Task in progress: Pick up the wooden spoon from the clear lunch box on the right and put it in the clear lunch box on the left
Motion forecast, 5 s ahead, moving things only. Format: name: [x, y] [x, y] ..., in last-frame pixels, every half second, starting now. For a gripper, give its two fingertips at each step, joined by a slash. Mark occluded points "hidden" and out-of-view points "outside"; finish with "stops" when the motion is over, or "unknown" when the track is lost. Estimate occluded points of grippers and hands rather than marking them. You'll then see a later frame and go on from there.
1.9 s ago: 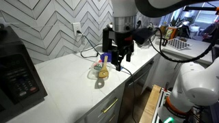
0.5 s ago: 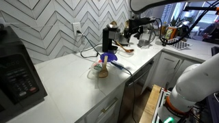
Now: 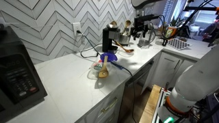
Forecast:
gripper: [144, 37]/[135, 40] [142, 35]/[135, 37] [144, 40]/[138, 41] [138, 38]/[132, 38] [131, 40]/[127, 41] [129, 42]/[126, 42] [127, 39]/[123, 38] [127, 39]/[122, 38] [128, 41]/[124, 41] [127, 44]/[123, 46] [126, 48]/[124, 49]

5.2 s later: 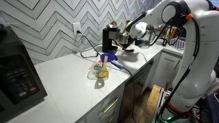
dark wooden ladle spoon: [125, 48] [125, 48] [125, 48] [127, 44] [129, 37] [131, 29] [132, 20] [128, 20] [127, 21] [125, 24] [115, 34]
gripper: [125, 49]/[123, 50] [123, 48]/[120, 50] [123, 49]/[122, 49] [126, 45]/[124, 45] [129, 37]/[128, 37] [132, 23]/[131, 22] [128, 21]/[127, 19] [124, 21]/[124, 20] [123, 23]/[123, 22] [123, 23]/[123, 22] [115, 35]/[116, 35]

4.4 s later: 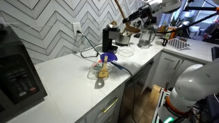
dark wooden ladle spoon: [127, 22] [117, 32] [107, 42] [102, 47] [98, 47] [94, 51] [89, 55] [85, 60] [86, 64] stops
gripper: [123, 23]/[123, 22] [118, 32]/[119, 32] [104, 46]/[105, 47] [99, 51]/[100, 53] [96, 50]/[97, 52] [90, 55]/[90, 57] [85, 59]/[85, 61] [82, 62]/[82, 64] [84, 66]/[84, 68] [85, 66]/[85, 68] [85, 62]/[85, 68]

